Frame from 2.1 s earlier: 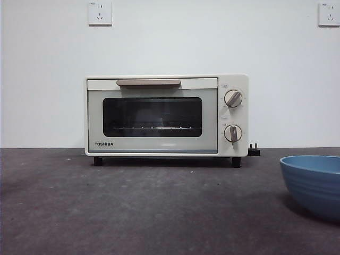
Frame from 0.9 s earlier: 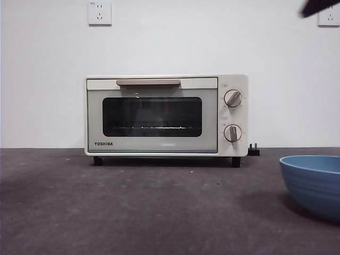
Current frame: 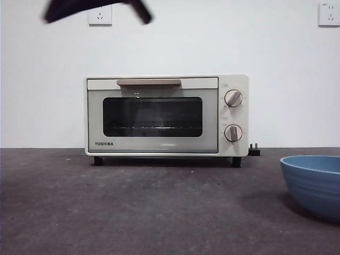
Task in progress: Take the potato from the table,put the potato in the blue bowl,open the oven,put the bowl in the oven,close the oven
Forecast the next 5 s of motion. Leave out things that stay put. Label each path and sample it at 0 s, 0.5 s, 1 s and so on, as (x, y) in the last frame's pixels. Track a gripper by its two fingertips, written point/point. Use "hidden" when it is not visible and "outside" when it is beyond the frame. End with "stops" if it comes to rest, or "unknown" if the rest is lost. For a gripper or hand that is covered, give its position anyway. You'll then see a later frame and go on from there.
brown potato: hidden hidden hidden hidden hidden hidden (46, 18) (222, 0) hidden (334, 153) (330, 156)
right gripper: (45, 21)/(11, 0) (0, 56)/(0, 18) (18, 136)/(0, 103) (1, 173)/(0, 145) (0, 201)/(0, 183) (5, 158)/(0, 142) (44, 42)/(3, 19) outside outside (317, 164)/(339, 158) (312, 168)/(339, 163)

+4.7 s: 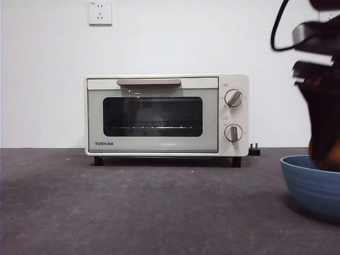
brown potato: (334, 153) (327, 158) (329, 168) (330, 173) stops
oven door with glass window: (152, 115) (152, 115) (152, 115) (152, 115) (152, 115) (152, 115) (152, 115) (150, 116) (147, 126) (145, 139) (142, 156)
left gripper: outside outside outside (99, 25)/(101, 22) (121, 42)/(123, 40) (135, 67)/(136, 65) (132, 80)/(134, 77) (133, 86)/(136, 84) (131, 117)/(133, 114) (125, 150)/(128, 148) (119, 163)/(122, 160)
right gripper: (317, 164)/(339, 158) (308, 173)/(339, 167) (311, 105)/(339, 99) outside outside outside outside outside outside outside outside

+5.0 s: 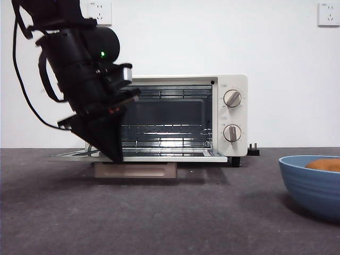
brown potato: (330, 173) (330, 173) (330, 173) (330, 173) (332, 172) hidden hidden (157, 96) (168, 97) (174, 105) hidden
blue bowl: (330, 187) (330, 187) (330, 187) (330, 187) (331, 187) (271, 141) (184, 102) (155, 103) (168, 105) (175, 113) (174, 116)
left gripper: (118, 163)/(122, 161) (79, 34)/(83, 31) outside outside outside outside outside outside outside outside outside
right gripper: outside outside outside outside (339, 183)/(339, 180) (301, 142)/(302, 135) (220, 107)/(220, 100) (182, 107)/(180, 103) (188, 109)/(185, 105) (192, 118)/(189, 112) (194, 119)/(186, 110)

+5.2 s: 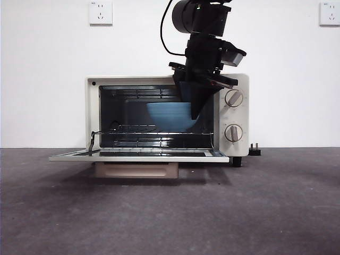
oven door with glass window: (142, 157) (142, 157) (142, 157) (142, 157) (142, 157) (142, 157) (142, 157) (142, 157) (142, 157) (143, 155) (147, 128)
left gripper: outside outside outside outside outside (48, 35)/(52, 32) (48, 130)/(52, 126) (41, 169)/(45, 165) (46, 171)/(49, 168) (56, 170)/(59, 168) (76, 132)/(77, 130)
right gripper: (194, 120)/(184, 108) (194, 113)/(183, 105) (196, 87)/(184, 83) (189, 44)/(174, 39) outside outside outside outside outside outside outside

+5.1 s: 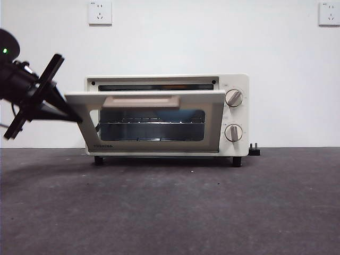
oven door with glass window: (148, 122) (152, 115) stops
left gripper: (81, 122)/(82, 120) (90, 85)/(92, 83) (89, 72)/(90, 71) outside outside outside outside outside outside outside outside

